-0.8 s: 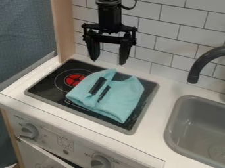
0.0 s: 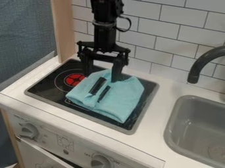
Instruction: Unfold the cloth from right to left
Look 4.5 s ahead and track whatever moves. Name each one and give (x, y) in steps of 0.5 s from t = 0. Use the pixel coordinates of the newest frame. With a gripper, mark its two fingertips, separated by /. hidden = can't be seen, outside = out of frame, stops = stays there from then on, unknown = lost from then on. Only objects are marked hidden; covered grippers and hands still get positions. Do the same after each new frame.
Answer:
light blue cloth: (108, 95) (108, 96) (108, 96) (108, 95) (109, 95) (108, 94) (106, 93) (103, 93) (96, 92) (94, 92)
black robot gripper: (87, 76)/(114, 82) (90, 85)/(112, 90) (93, 93)/(111, 98) (89, 87)/(102, 90) (86, 80)/(92, 82) (80, 72)/(85, 73) (66, 65)/(71, 65) (56, 73)/(61, 74) (43, 77)/(49, 78) (33, 78)/(47, 81)

